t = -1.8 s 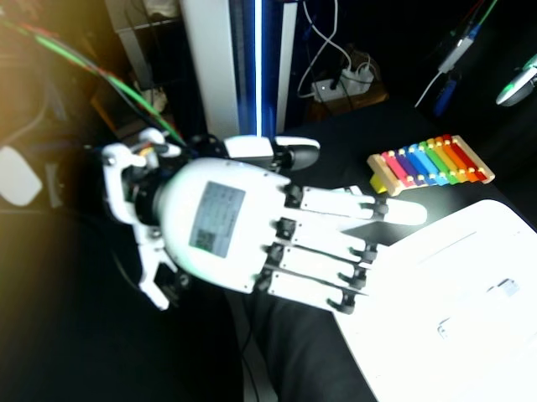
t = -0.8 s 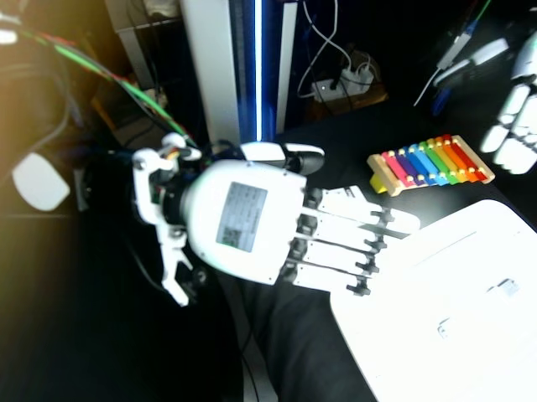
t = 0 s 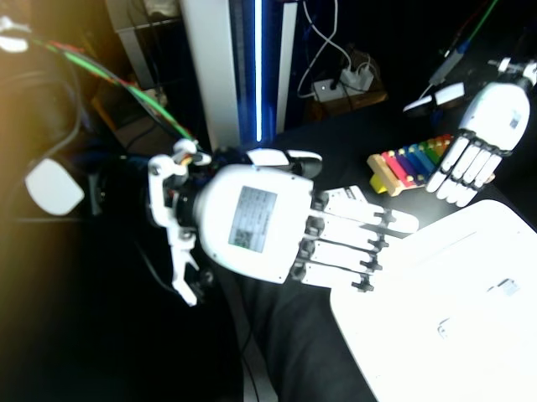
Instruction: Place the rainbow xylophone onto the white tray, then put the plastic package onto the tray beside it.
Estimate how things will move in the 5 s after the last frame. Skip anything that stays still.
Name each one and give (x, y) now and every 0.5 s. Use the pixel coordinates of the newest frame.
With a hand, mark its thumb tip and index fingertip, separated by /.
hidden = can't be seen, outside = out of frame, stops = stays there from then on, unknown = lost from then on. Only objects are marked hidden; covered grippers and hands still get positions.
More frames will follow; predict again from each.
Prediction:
rainbow xylophone: (431, 165) (431, 165) (431, 165) (432, 166) (434, 168) (443, 166) (468, 165) (499, 177) (521, 214) (525, 248) (518, 264)
left robot hand: (320, 160)/(416, 224) (319, 158)/(416, 220) (319, 155)/(416, 216) (319, 154)/(416, 213) (319, 155)/(416, 211) (320, 156)/(417, 212) (322, 158)/(419, 213) (323, 160)/(419, 216) (324, 163)/(420, 216) (325, 158)/(423, 211) (327, 150)/(429, 200)
right robot hand: (405, 110)/(429, 189) (407, 120)/(425, 194) (409, 131)/(421, 199) (411, 139)/(420, 202) (412, 141)/(421, 202) (418, 141)/(429, 199) (439, 141)/(459, 195) (470, 152)/(501, 208) (485, 188)/(529, 248) (486, 220)/(535, 285) (479, 234)/(531, 305)

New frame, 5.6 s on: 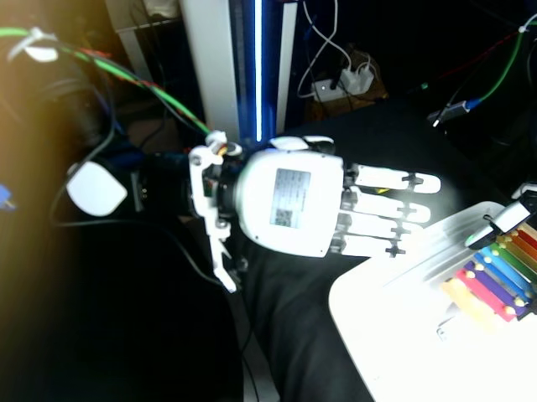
rainbow xylophone: (506, 275) (503, 277) (492, 282) (481, 282) stops
left robot hand: (331, 142)/(439, 184) (331, 140)/(439, 183) (331, 138)/(441, 180) (330, 131)/(441, 178) (313, 119)/(426, 164) (295, 116)/(403, 166) (285, 125)/(384, 186) (293, 133)/(384, 204) (288, 142)/(371, 218) (274, 153)/(349, 230) (273, 165)/(346, 235)
right robot hand: (467, 245)/(520, 319) (466, 247)/(522, 327) (457, 252)/(516, 334) (450, 225)/(535, 289) (481, 166)/(535, 231) (488, 116)/(535, 180) (467, 96)/(534, 153) (458, 100)/(526, 148) (449, 105)/(514, 151) (441, 109)/(500, 160) (438, 109)/(495, 162)

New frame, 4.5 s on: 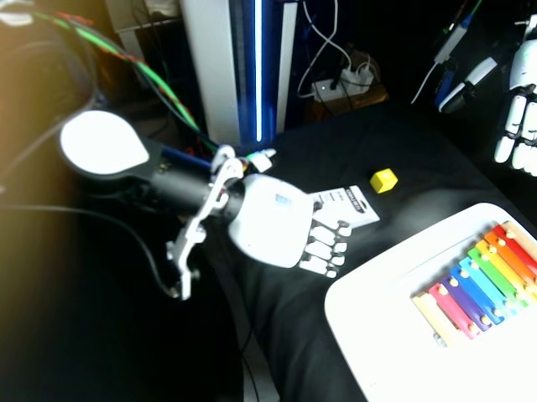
white plastic package: (319, 217) (319, 217) (319, 217) (320, 217) (323, 216) (326, 215) (322, 210) (316, 207) (320, 210) (341, 220) (363, 230)
left robot hand: (274, 153)/(349, 230) (273, 165)/(346, 235) (271, 177)/(344, 239) (271, 187)/(342, 243) (275, 190)/(344, 243) (279, 193)/(347, 244) (288, 203)/(337, 237) (295, 210)/(327, 233) (305, 214)/(332, 234) (325, 216)/(361, 238) (345, 219)/(390, 242)
right robot hand: (441, 109)/(500, 160) (438, 109)/(495, 162) (435, 110)/(489, 164) (432, 111)/(484, 165) (432, 113)/(482, 165) (432, 115)/(479, 165) (430, 115)/(475, 167) (428, 116)/(473, 168) (427, 117)/(472, 169) stops

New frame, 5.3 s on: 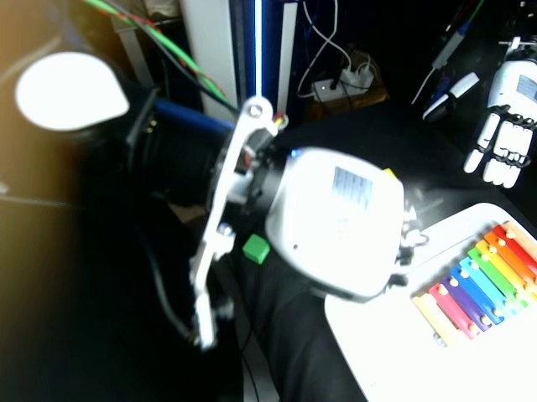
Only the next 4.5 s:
white plastic package: (376, 236) hidden hidden (415, 287) (410, 285) (410, 289) (407, 293) (401, 296) (401, 311) (401, 320)
left robot hand: (357, 220)/(407, 245) (418, 263)/(467, 281) (430, 288)/(472, 311) (410, 288)/(445, 316) (399, 283)/(429, 318) (391, 280)/(443, 337) (387, 261)/(481, 360) (379, 223)/(493, 326) (361, 186)/(503, 261) (351, 164)/(509, 223)
right robot hand: (424, 117)/(468, 171) (420, 118)/(464, 173) (418, 117)/(462, 172) (417, 117)/(461, 172) (416, 116)/(462, 172) (415, 117)/(461, 173) (415, 119)/(462, 174) (424, 119)/(479, 162) (449, 113)/(515, 129) (464, 110)/(535, 109)

